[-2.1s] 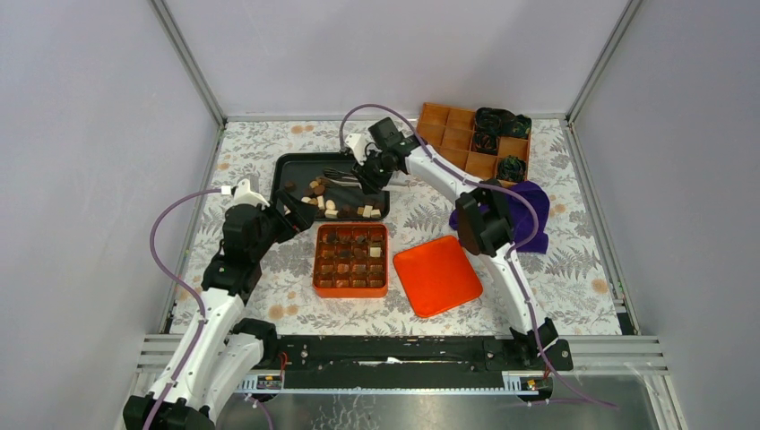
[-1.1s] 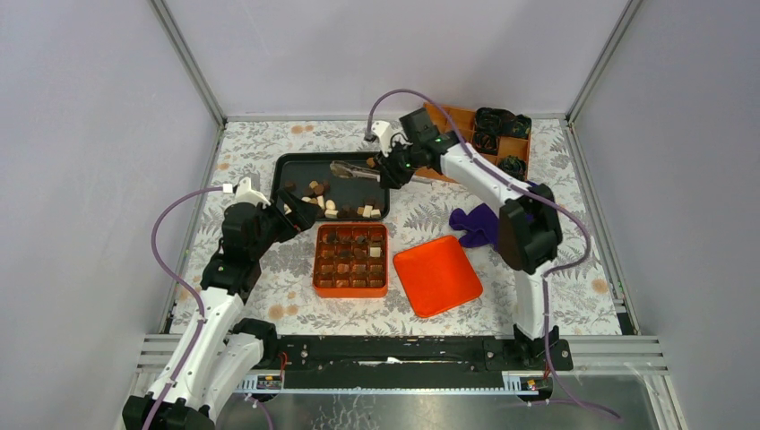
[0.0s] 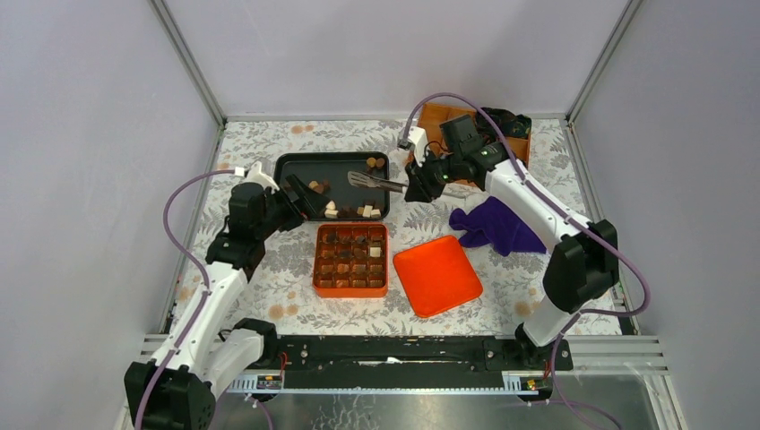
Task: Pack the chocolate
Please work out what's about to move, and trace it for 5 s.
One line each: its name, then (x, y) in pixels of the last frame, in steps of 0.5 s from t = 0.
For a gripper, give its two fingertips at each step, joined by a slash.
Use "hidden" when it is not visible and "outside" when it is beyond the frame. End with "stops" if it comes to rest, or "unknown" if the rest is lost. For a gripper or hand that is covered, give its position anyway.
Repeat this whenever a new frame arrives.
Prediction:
metal tongs with white handle: (401, 186) (421, 204) (411, 191) (385, 183) (375, 184) (369, 183) (367, 181) (366, 181) (369, 182) (386, 175) (395, 174)
robot's left gripper: (305, 209)/(328, 197) (305, 231)/(324, 217) (302, 240)/(323, 224) (295, 232)/(317, 216) (294, 229)/(317, 214) (294, 229)/(316, 213) (294, 230)/(315, 213) (294, 230)/(315, 214) (299, 233)/(319, 217) (303, 233)/(322, 221) (309, 238)/(324, 232)
robot's right gripper: (406, 198)/(409, 193) (423, 214)/(426, 208) (414, 203)/(417, 197) (388, 194)/(391, 187) (380, 194)/(385, 183) (374, 194)/(378, 182) (371, 193)/(375, 183) (371, 191)/(374, 182) (376, 192)/(379, 184) (391, 184)/(395, 178) (398, 183)/(402, 176)

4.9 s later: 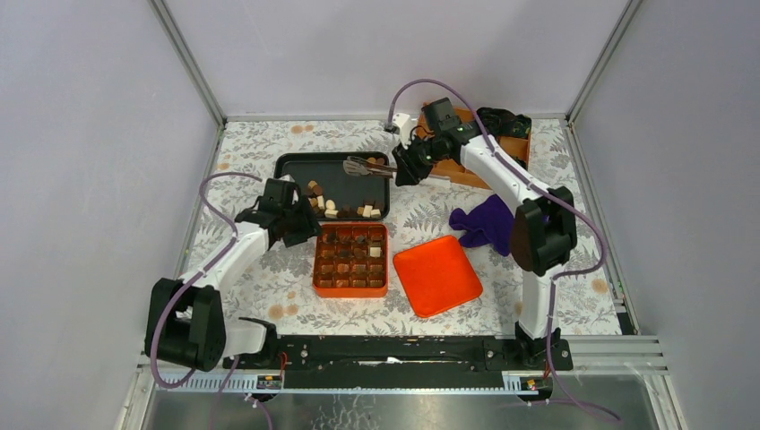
metal tongs with white handle: (394, 173) (399, 178) (401, 182) (404, 185) (405, 186) (410, 205) (396, 231) (389, 234) (382, 237) (377, 239) (377, 225)
robot's left gripper: (308, 238)/(323, 231) (313, 238)/(322, 235) (316, 235)/(320, 234) (317, 232)/(317, 232) (315, 226)/(315, 226) (317, 227)/(317, 227) (324, 239)/(324, 239) (321, 237)/(322, 237) (315, 237)/(320, 235) (295, 229)/(314, 220) (282, 217)/(310, 204)
robot's right gripper: (397, 183)/(402, 177) (402, 191)/(406, 185) (404, 194)/(408, 188) (406, 197)/(410, 191) (411, 198)/(413, 191) (414, 215)/(416, 207) (402, 240)/(403, 230) (392, 244)/(393, 235) (388, 251)/(389, 242) (385, 249)/(386, 240) (380, 245)/(382, 234)

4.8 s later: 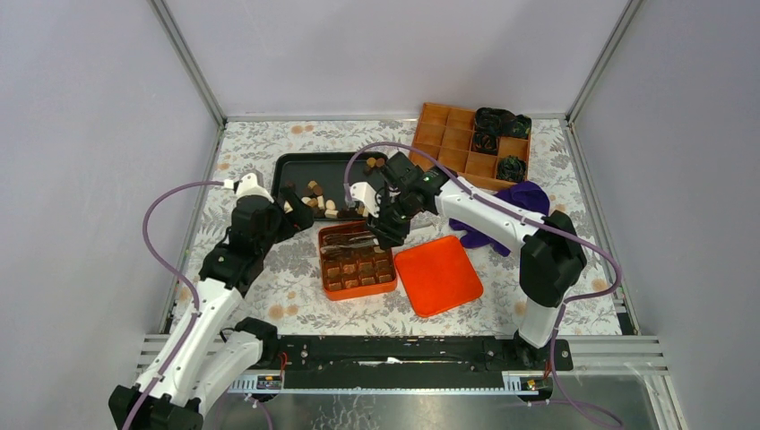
metal tongs with white handle: (376, 239) (379, 199) (403, 180) (405, 172) (403, 172) (401, 174) (400, 175) (401, 179) (407, 200) (418, 227) (420, 235)
robot's left gripper: (282, 221)/(310, 208) (285, 210)/(312, 198) (297, 210)/(321, 198) (299, 211)/(322, 198) (299, 212)/(322, 200) (299, 212)/(322, 200) (301, 214)/(324, 201) (303, 222)/(326, 210) (308, 230)/(330, 218) (314, 239)/(332, 229) (316, 244)/(330, 237)
robot's right gripper: (382, 247)/(383, 235) (384, 213)/(386, 202) (409, 191)/(414, 182) (407, 183)/(413, 174) (405, 184)/(412, 175) (401, 183)/(407, 174) (404, 190)/(410, 183) (402, 189)/(407, 182) (410, 209)/(414, 201) (423, 243)/(425, 235) (423, 244)/(426, 236)

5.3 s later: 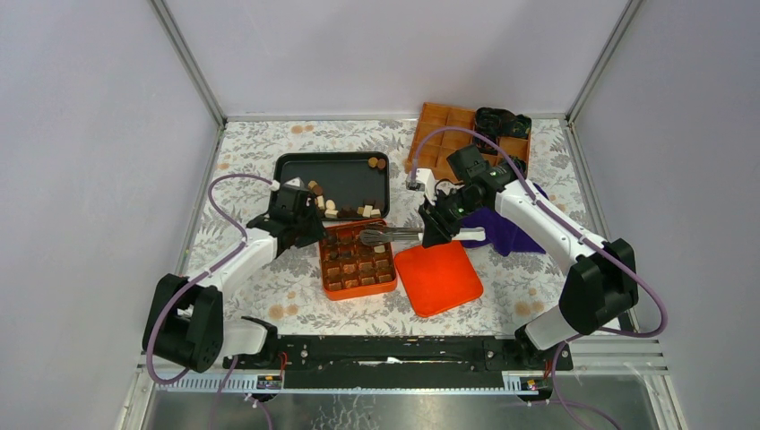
metal tongs with white handle: (420, 235) (420, 235) (420, 235) (420, 235) (423, 232) (424, 227) (423, 233) (424, 242) (424, 247) (422, 238) (418, 218)
orange chocolate box with compartments: (357, 260) (357, 260) (357, 259) (356, 256) (350, 253) (348, 245) (353, 260) stops
robot's left gripper: (317, 237)/(326, 233) (316, 237)/(324, 234) (319, 237)/(320, 236) (317, 235)/(317, 235) (312, 231)/(312, 231) (309, 223)/(309, 223) (315, 236)/(315, 236) (316, 238)/(316, 238) (313, 233)/(320, 231) (309, 223)/(318, 220) (294, 212)/(321, 203)
robot's right gripper: (424, 245)/(426, 237) (424, 245)/(426, 237) (424, 245)/(426, 237) (424, 245)/(427, 237) (426, 243)/(429, 234) (427, 237)/(429, 228) (428, 242)/(430, 231) (428, 254)/(429, 243) (429, 257)/(430, 246) (428, 259)/(429, 245) (421, 229)/(424, 218)

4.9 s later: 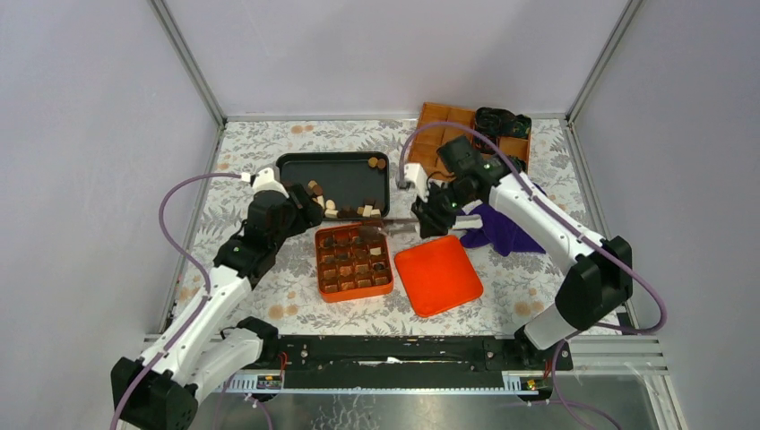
metal tongs with white handle: (419, 225) (412, 194) (408, 188) (407, 189) (406, 185) (405, 186) (404, 183) (407, 191) (418, 216) (419, 221) (423, 226)
robot's left gripper: (296, 214)/(320, 206) (285, 212)/(312, 200) (284, 215)/(311, 203) (284, 216)/(310, 203) (285, 217)/(312, 203) (287, 217)/(314, 204) (295, 226)/(321, 214) (307, 241)/(327, 232) (313, 246)/(325, 240) (315, 243)/(319, 241) (309, 236)/(309, 236)
robot's right gripper: (422, 236)/(424, 225) (418, 205)/(423, 195) (414, 199)/(418, 189) (415, 201)/(419, 192) (413, 195)/(416, 188) (413, 197)/(416, 190) (408, 191)/(412, 184) (412, 201)/(415, 193) (421, 227)/(423, 219) (423, 231)/(424, 223) (427, 236)/(428, 229)

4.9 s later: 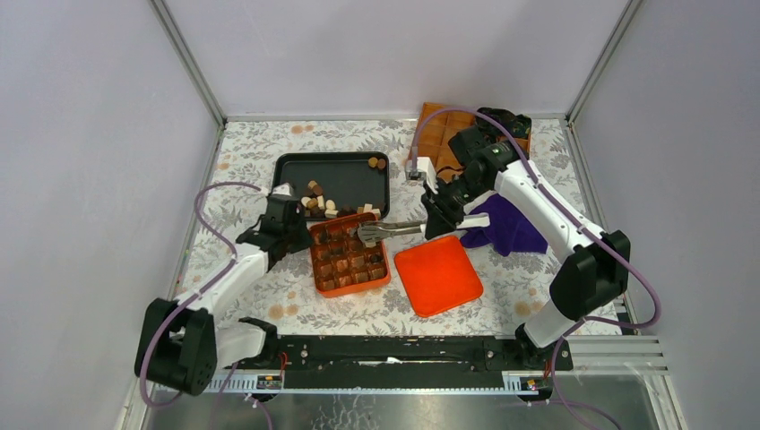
metal tongs with white handle: (423, 227) (425, 223) (413, 241) (410, 243) (406, 244) (403, 237) (400, 214) (396, 191) (389, 178) (377, 183) (364, 188)
robot's left gripper: (311, 238)/(311, 238) (301, 225)/(301, 225) (306, 234)/(306, 234) (312, 240)/(312, 240) (311, 241)/(314, 240) (307, 236)/(318, 233) (293, 216)/(322, 206) (292, 211)/(318, 198) (290, 223)/(318, 209) (281, 227)/(310, 213) (280, 229)/(309, 214)
robot's right gripper: (427, 236)/(427, 229) (430, 234)/(429, 225) (419, 248)/(417, 239) (409, 249)/(408, 239) (409, 252)/(409, 243) (410, 257)/(409, 244) (401, 213)/(404, 202) (406, 188)/(412, 179) (386, 188)/(391, 179) (369, 198)/(375, 189) (364, 199)/(369, 189)

